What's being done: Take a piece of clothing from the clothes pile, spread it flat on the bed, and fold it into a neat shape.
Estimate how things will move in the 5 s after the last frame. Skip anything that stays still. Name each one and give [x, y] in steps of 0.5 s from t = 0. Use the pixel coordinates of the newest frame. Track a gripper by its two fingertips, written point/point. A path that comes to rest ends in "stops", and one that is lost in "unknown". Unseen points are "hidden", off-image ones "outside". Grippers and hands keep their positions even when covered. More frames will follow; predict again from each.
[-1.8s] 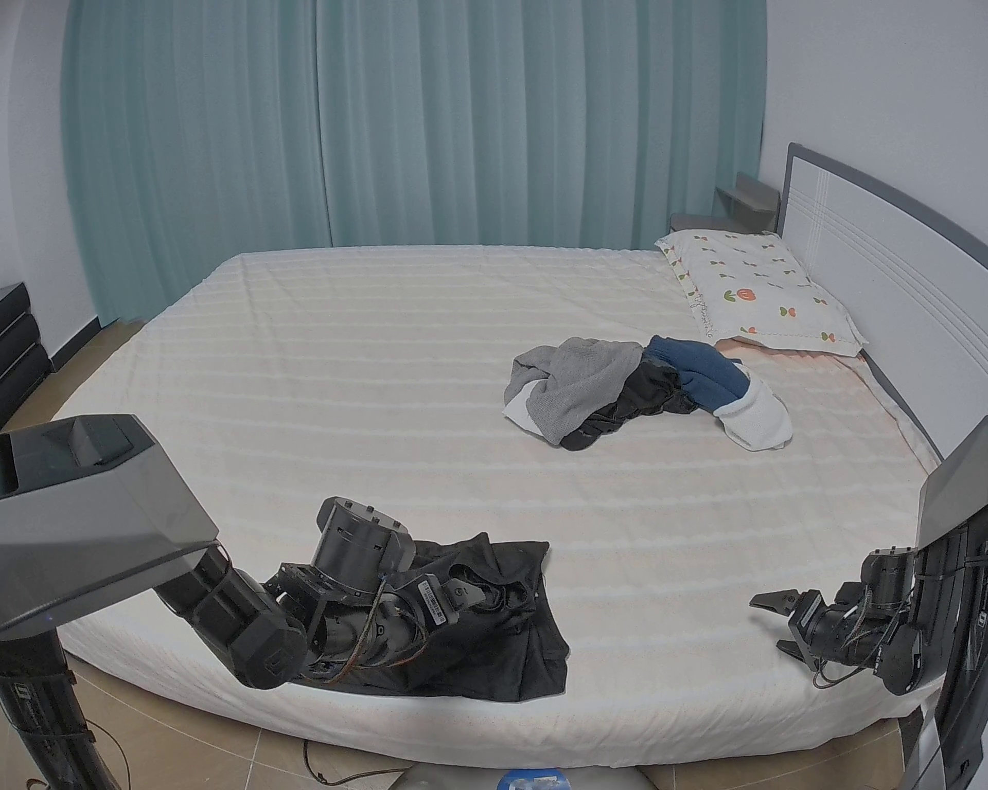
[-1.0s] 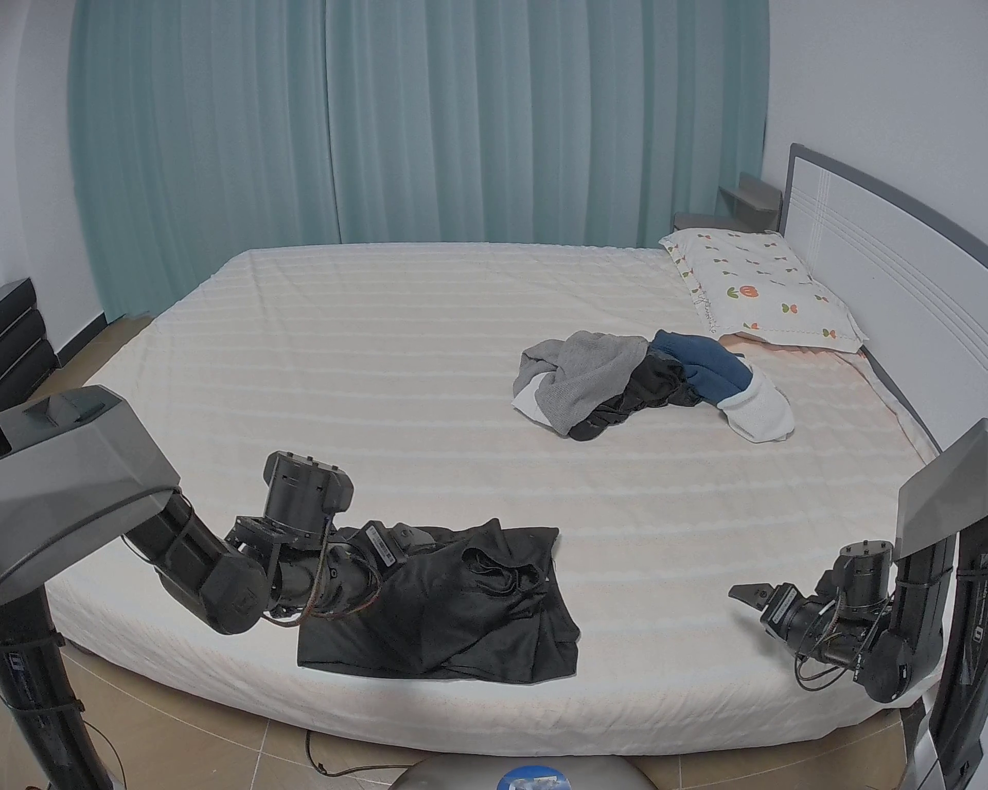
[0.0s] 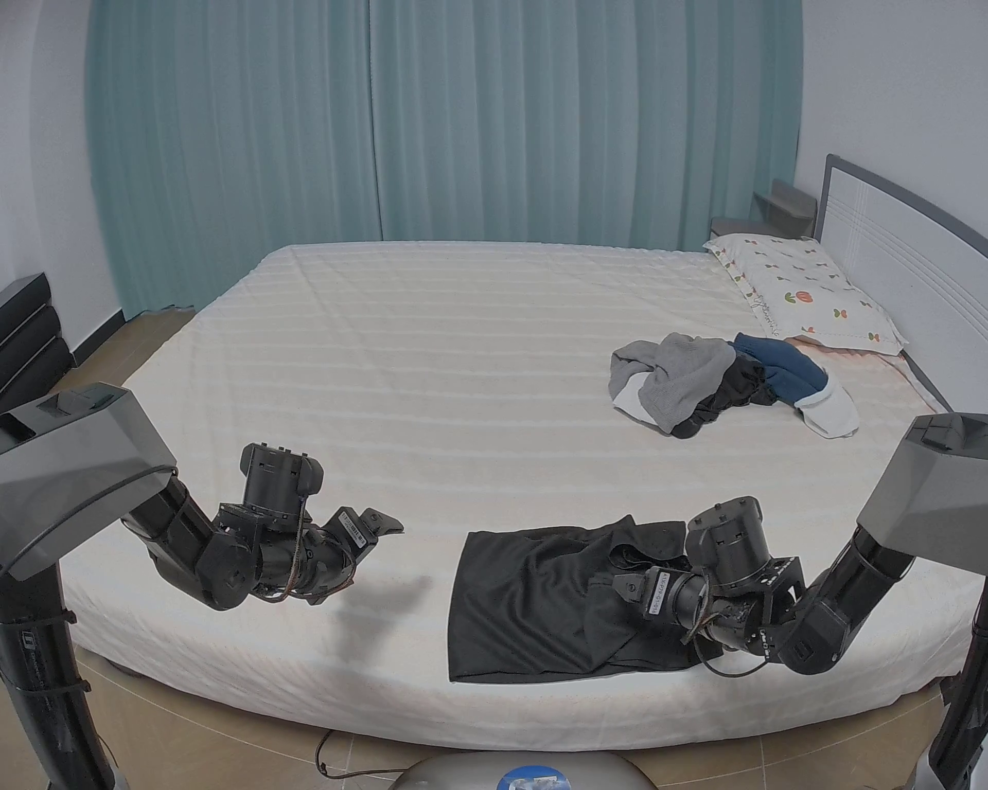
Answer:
black trousers: [582, 602] [599, 606] [615, 609] stops
robot's right gripper: [621, 572]/[690, 586] [622, 591]/[695, 591] [677, 602]/[747, 602] [723, 615]/[788, 620] [746, 593]/[805, 605] [679, 543]/[738, 562] [622, 555]/[678, 577] [666, 509]/[714, 539] [693, 497]/[736, 529] [697, 515]/[709, 522] [728, 519]/[730, 521]

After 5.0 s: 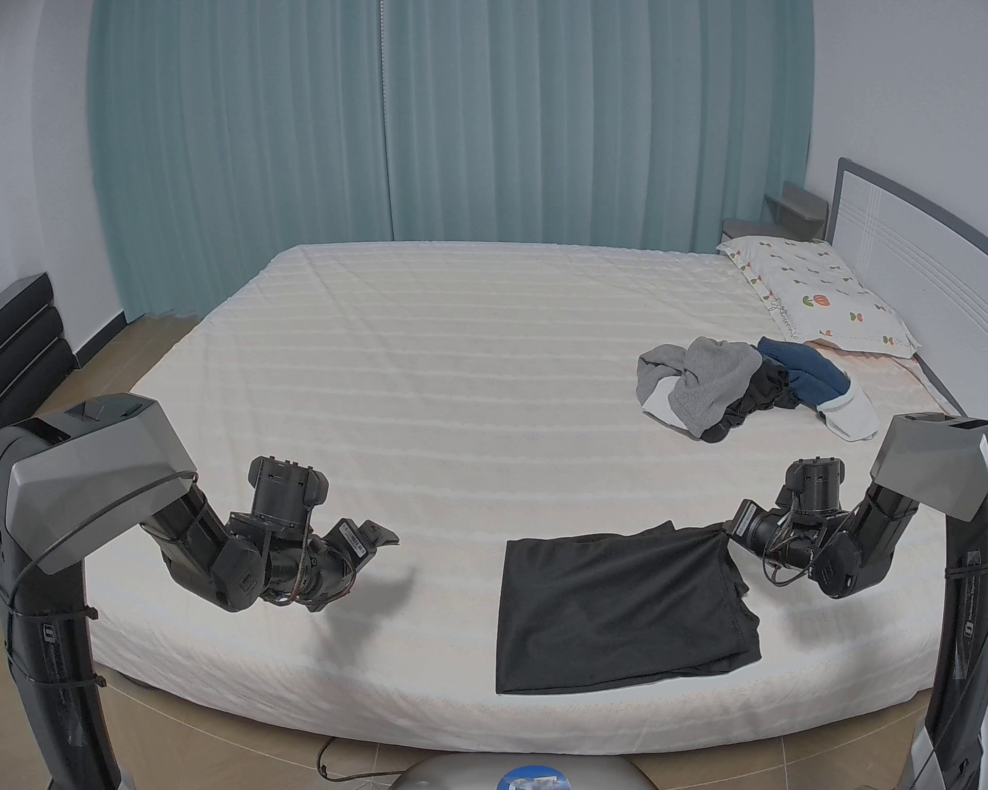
robot's right gripper: [728, 519]/[730, 521] [716, 505]/[755, 535] [722, 583]/[763, 607] [728, 607]/[743, 613] [759, 629]/[762, 630] [766, 636]/[771, 637] [739, 549]/[778, 573] [703, 511]/[738, 540] [724, 522]/[726, 524] [733, 518]/[736, 521] [726, 525]/[758, 562]

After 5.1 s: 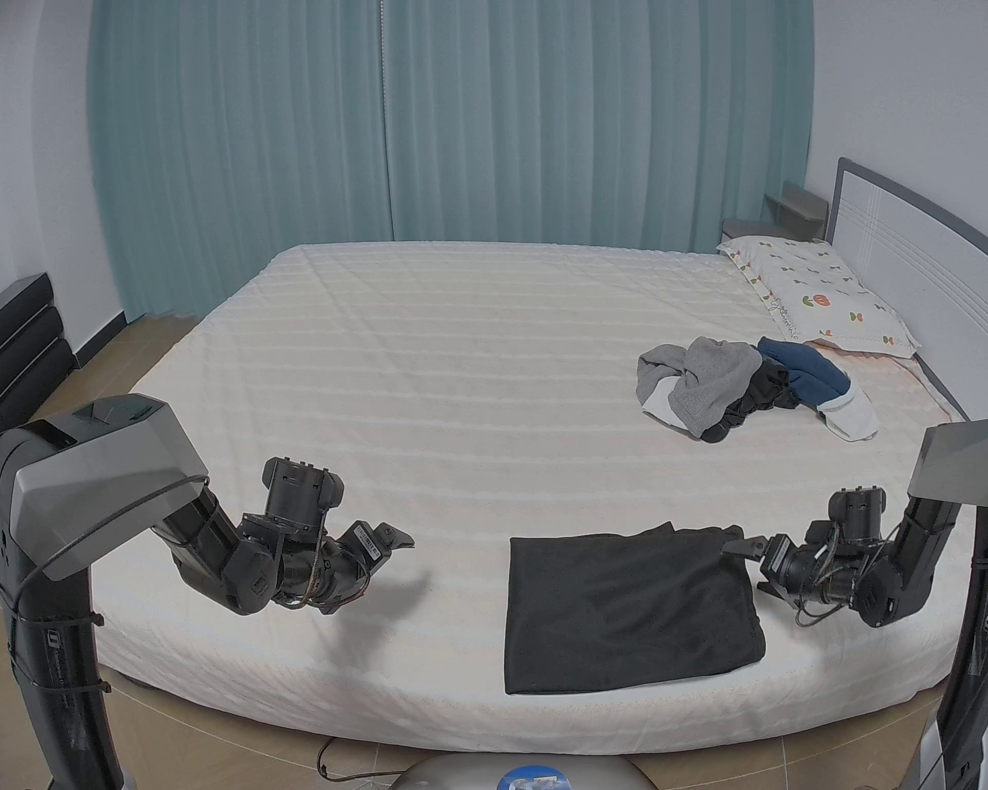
black trousers: [631, 609] [631, 609] [633, 609] [634, 609] [634, 609] [604, 613] [554, 620] [534, 623] stops
robot's left gripper: [361, 591]/[410, 544] [361, 592]/[410, 545] [360, 592]/[410, 545] [361, 592]/[410, 544] [368, 593]/[416, 543] [389, 589]/[439, 540] [389, 594]/[445, 553] [374, 600]/[433, 570] [389, 609]/[448, 581] [416, 598]/[420, 597] [411, 598]/[414, 596]
robot's right gripper: [727, 543]/[760, 578] [735, 604]/[770, 628] [759, 638]/[761, 639] [764, 639]/[767, 640] [756, 582]/[788, 613] [762, 549]/[777, 598] stops

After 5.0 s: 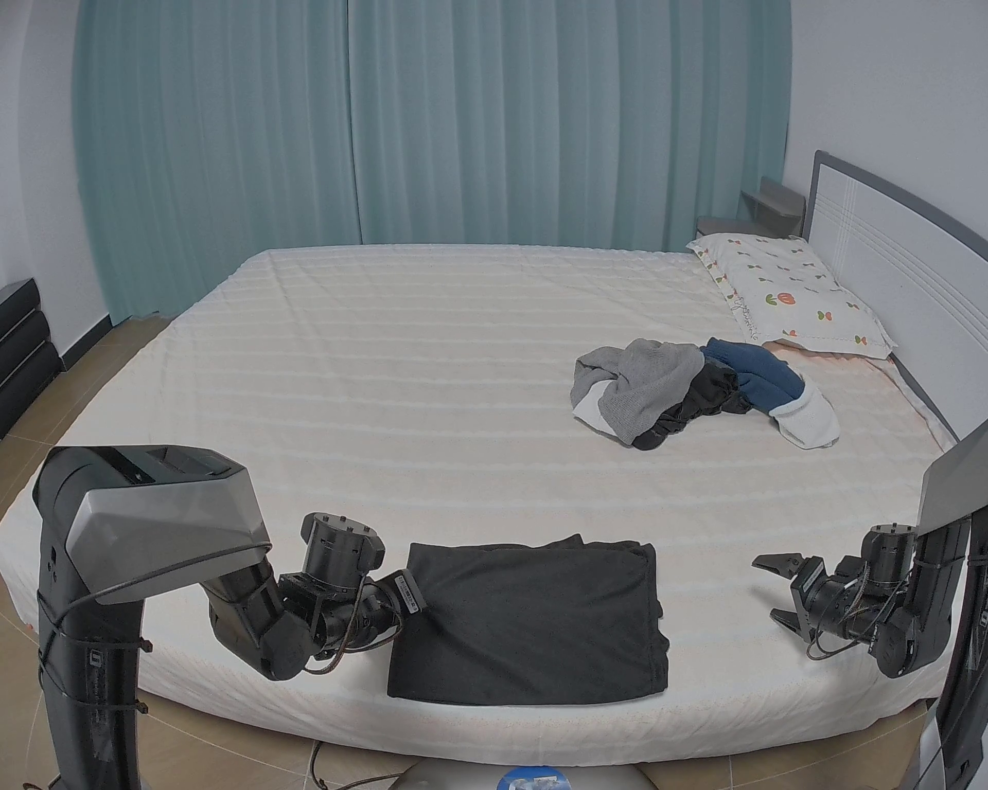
robot's left gripper: [411, 598]/[414, 596] [407, 596]/[411, 595] [405, 595]/[409, 593] [402, 593]/[406, 591] [402, 594]/[406, 592] [402, 601]/[406, 599] [378, 613]/[429, 585] [353, 565]/[414, 525] [282, 460]/[357, 421] [152, 424]/[233, 383] [1, 489]/[65, 466]
robot's right gripper: [759, 556]/[775, 605] [759, 556]/[775, 605] [730, 566]/[753, 613] [723, 564]/[745, 614] [719, 566]/[741, 615] [719, 567]/[741, 616] [720, 566]/[742, 616] [745, 551]/[777, 591] [821, 494]/[861, 520] [887, 526]/[929, 530] [921, 636]/[964, 612]

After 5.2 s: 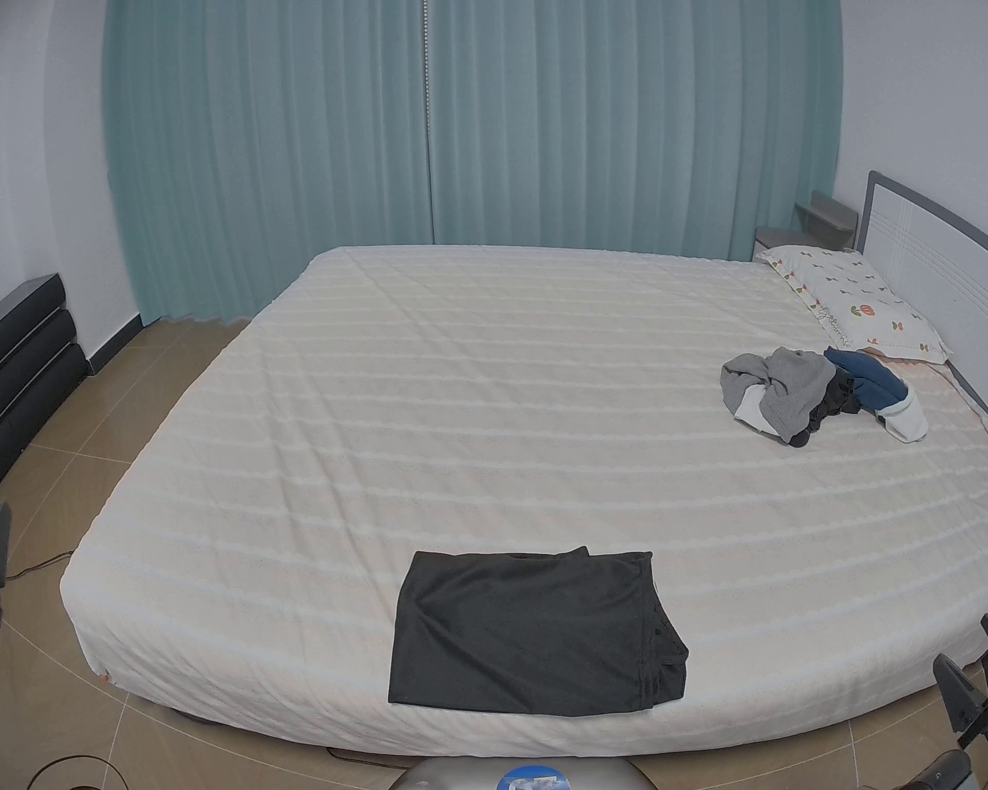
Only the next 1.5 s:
robot's left gripper: outside/[8, 507] outside outside/[1, 636] [23, 647]/[85, 670]
robot's right gripper: [945, 647]/[987, 612] [941, 672]/outside [931, 662]/[985, 621] [929, 663]/[983, 622]

